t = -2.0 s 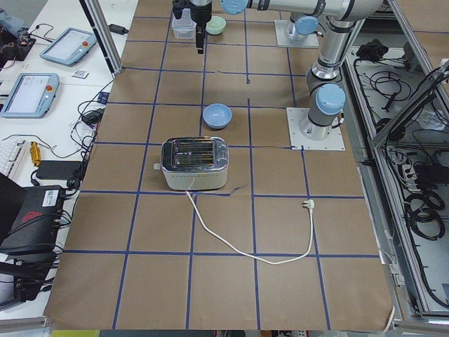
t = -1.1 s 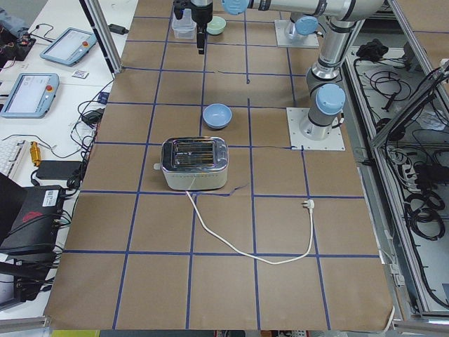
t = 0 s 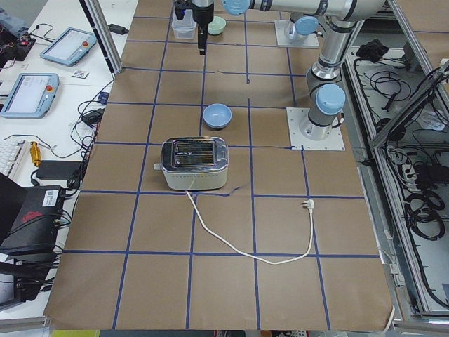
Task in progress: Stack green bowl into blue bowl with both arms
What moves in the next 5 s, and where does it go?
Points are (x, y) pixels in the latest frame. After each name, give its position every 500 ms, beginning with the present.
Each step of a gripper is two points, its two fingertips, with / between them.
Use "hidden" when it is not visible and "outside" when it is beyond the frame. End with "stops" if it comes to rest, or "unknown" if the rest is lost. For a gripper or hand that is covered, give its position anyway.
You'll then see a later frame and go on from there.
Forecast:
blue bowl: (217, 116) (217, 116) (217, 116) (217, 116) (217, 116) (216, 115) (215, 113) (215, 110) (216, 91) (217, 74) (215, 70)
robot's left gripper: (204, 56)/(205, 42) (204, 56)/(206, 42) (204, 59)/(206, 45) (208, 85)/(209, 72) (215, 105)/(216, 93) (220, 114)/(222, 104) (222, 112)/(222, 111) (217, 103)/(218, 102) (216, 82)/(216, 82) (220, 68)/(220, 67) (218, 61)/(218, 61)
robot's right gripper: outside outside outside outside outside outside outside (218, 3)/outside (217, 20)/(218, 11) (216, 28)/(217, 20) (213, 31)/(214, 22)

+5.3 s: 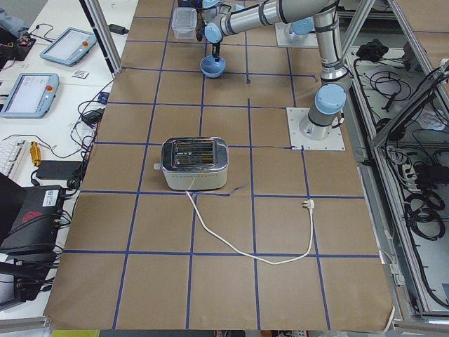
green bowl: hidden hidden (213, 23) (210, 20) (205, 18) (200, 18) (205, 32) (210, 47) (211, 52) (212, 56) (213, 62)
robot's left gripper: (218, 62)/(219, 60) (209, 55)/(211, 45) (202, 40)/(203, 28) (211, 43)/(211, 30) (211, 51)/(212, 38) (206, 48)/(207, 35) stops
robot's right gripper: (212, 32)/(213, 24) (211, 35)/(212, 27) (211, 33)/(212, 30) (210, 28)/(210, 27) (207, 22)/(207, 22) (201, 25)/(201, 24) (202, 42)/(202, 41) (210, 57)/(210, 56) (210, 62)/(211, 62) (211, 66)/(211, 65) (211, 69)/(211, 67)

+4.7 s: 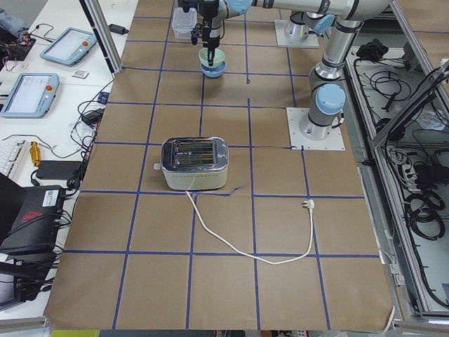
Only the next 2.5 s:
robot's right gripper: (211, 67)/(212, 66) (208, 68)/(209, 62) (197, 49)/(201, 38) (200, 22)/(203, 11) (211, 2)/outside outside

